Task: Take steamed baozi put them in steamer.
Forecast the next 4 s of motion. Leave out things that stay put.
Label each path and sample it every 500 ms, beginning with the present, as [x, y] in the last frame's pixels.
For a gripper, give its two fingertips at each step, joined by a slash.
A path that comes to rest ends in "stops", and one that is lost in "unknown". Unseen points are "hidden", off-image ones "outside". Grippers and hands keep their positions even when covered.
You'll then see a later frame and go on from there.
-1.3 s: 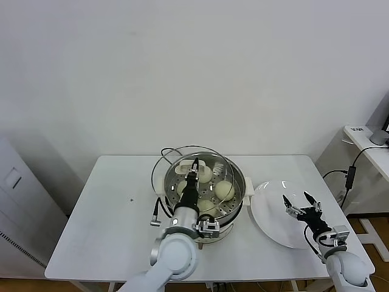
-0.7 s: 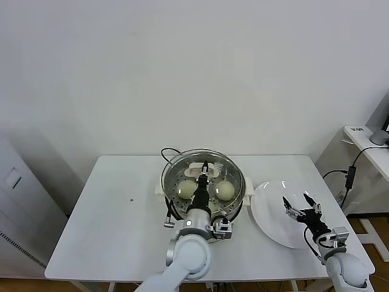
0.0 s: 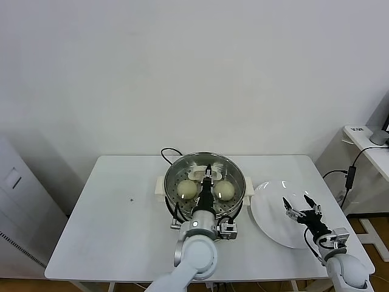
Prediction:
robot's left gripper: [209, 165]/[209, 166] [208, 166]/[208, 168] [202, 167]/[206, 179] [180, 140]/[203, 159] [126, 136]/[152, 143] [102, 157]/[126, 160] [103, 175]/[126, 177] [105, 180]/[127, 181] [106, 181]/[128, 181]
robot's right gripper: [304, 196]/[284, 197] [304, 196]/[284, 198] [307, 196]/[286, 197] [306, 192]/[286, 193] [307, 184]/[287, 184] [307, 181]/[286, 182] [306, 181]/[286, 181] [305, 183]/[285, 183] [305, 184]/[284, 184]

